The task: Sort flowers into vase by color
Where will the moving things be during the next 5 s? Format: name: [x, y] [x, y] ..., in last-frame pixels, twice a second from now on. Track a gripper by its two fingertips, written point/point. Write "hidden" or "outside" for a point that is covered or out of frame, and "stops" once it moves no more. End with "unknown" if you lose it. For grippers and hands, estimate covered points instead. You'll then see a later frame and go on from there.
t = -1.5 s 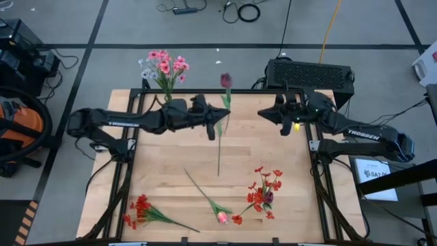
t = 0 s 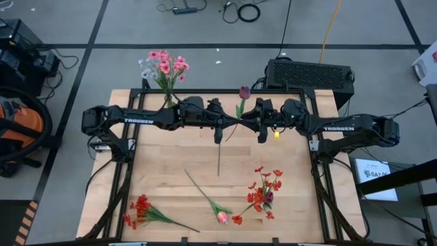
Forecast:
dark purple tulip: [239, 111] [259, 112] [278, 113] [290, 120] [291, 135] [291, 147] [292, 159] [289, 175] [286, 191] [283, 187] [274, 189]
robot's left gripper: [239, 121]/[239, 121] [239, 122]/[239, 123] [235, 119]/[236, 123] [231, 124]/[232, 128] [231, 132]/[232, 137] [227, 136]/[228, 140] [216, 140]/[216, 144] [215, 144]/[215, 149] [214, 146]/[215, 151] stops
robot's right gripper: [237, 120]/[237, 116] [237, 118]/[237, 118] [263, 115]/[263, 115] [289, 127]/[289, 127] [286, 144]/[286, 144] [280, 158]/[280, 158] [290, 166]/[290, 166] [287, 188]/[287, 188] [282, 194]/[282, 194] [278, 191]/[278, 191] [270, 195]/[270, 195]

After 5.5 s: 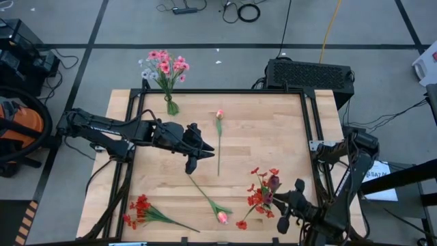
pink tulip: [219, 139] [219, 139] [219, 139] [219, 139] [219, 139] [219, 139] [219, 139] [213, 125] [208, 112] [189, 102] [160, 100]
robot's left gripper: [214, 149]/[214, 153] [214, 149]/[214, 154] [210, 154]/[210, 159] [211, 143]/[212, 147] [219, 129]/[223, 130] [222, 125]/[226, 125] [218, 126]/[222, 127] [221, 131]/[222, 131] [223, 107]/[223, 107] [191, 93]/[191, 93] [159, 94]/[159, 94]
robot's right gripper: [268, 196]/[269, 194] [275, 200]/[278, 194] [298, 180]/[301, 178] [295, 165]/[295, 165] [284, 147]/[284, 147] [278, 143]/[278, 143] [278, 143]/[278, 143] [274, 136]/[274, 136] [262, 122]/[262, 122] [239, 116]/[239, 116] [252, 133]/[252, 133]

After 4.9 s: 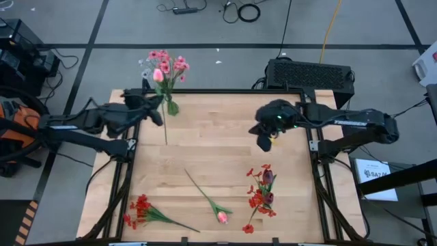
pink tulip: [162, 101] [154, 95] [159, 92] [150, 82] [149, 78] [154, 81] [158, 86] [159, 89] [158, 89] [156, 88] [154, 87]
robot's left gripper: [163, 94]/[163, 94] [156, 92]/[156, 93] [160, 89]/[160, 89] [150, 78]/[151, 78] [146, 74]/[146, 74] [155, 75]/[155, 75] [158, 83]/[158, 83] [159, 85]/[163, 88] [157, 82]/[163, 85] [149, 85]/[155, 89] [154, 103]/[159, 107]
robot's right gripper: [248, 131]/[248, 131] [264, 140]/[264, 140] [265, 142]/[265, 142] [264, 141]/[264, 141] [264, 137]/[264, 137] [264, 135]/[264, 135] [264, 135]/[264, 135] [264, 135]/[264, 135] [264, 133]/[264, 133] stops

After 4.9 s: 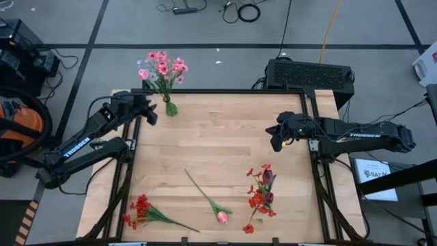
pink tulip: [211, 201] [211, 201] [211, 201] [211, 201] [211, 201] [211, 201] [209, 182] [206, 152] [178, 116] [161, 90] [158, 81]
robot's left gripper: [151, 100]/[156, 104] [164, 114]/[167, 120] [172, 130]/[173, 137] [193, 159]/[192, 165] [210, 189]/[207, 194] [210, 198]/[206, 204] [209, 189]/[209, 189] [208, 153]/[208, 153] [176, 110]/[176, 110] [160, 85]/[160, 85] [159, 76]/[159, 76]
robot's right gripper: [265, 130]/[265, 130] [265, 130]/[265, 130] [265, 130]/[265, 130] [267, 134]/[267, 134] [269, 138]/[269, 138] [269, 139]/[269, 139] [269, 139]/[269, 139] [269, 139]/[269, 139] [269, 139]/[269, 139] [269, 134]/[269, 134] [269, 132]/[269, 132]

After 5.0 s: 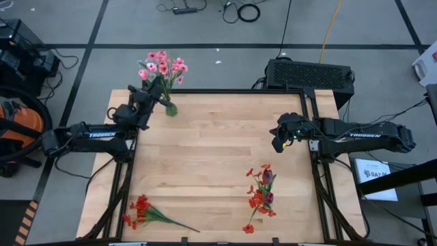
pink tulip: [158, 81] [160, 81] [158, 90] [161, 92] [165, 96] stops
robot's left gripper: [159, 76]/[159, 76] [161, 78]/[161, 78] [160, 89]/[160, 89] [162, 92]/[162, 92] [162, 91]/[167, 94] [159, 91]/[165, 94] [158, 98]/[163, 101] [160, 122]/[164, 123] [171, 161]/[173, 162] [164, 204]/[166, 204] [163, 209]/[164, 209]

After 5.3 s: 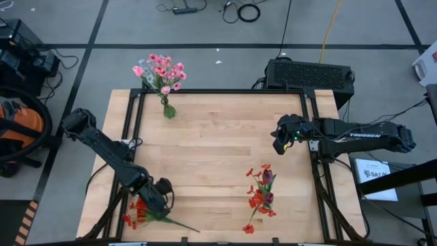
red flower bunch with green stems: [153, 215] [153, 215] [153, 215] [153, 215] [154, 213] [174, 187] [194, 161] [214, 135] [239, 114] [243, 105] [241, 103]
robot's left gripper: [163, 209]/[164, 211] [163, 209]/[163, 210] [166, 212]/[165, 216] [162, 213]/[159, 221] [160, 211]/[158, 215] [151, 190]/[151, 191] [188, 156]/[188, 157] [220, 134]/[220, 134] [248, 108]/[248, 108] [249, 102]/[249, 102] [247, 98]/[247, 98]
robot's right gripper: [271, 134]/[271, 134] [271, 134]/[271, 134] [271, 134]/[271, 134] [271, 134]/[271, 134] [271, 134]/[271, 134] [273, 139]/[273, 139] [274, 125]/[274, 125] [279, 105]/[279, 105] [279, 103]/[279, 103] [268, 98]/[268, 95] [255, 93]/[254, 88]

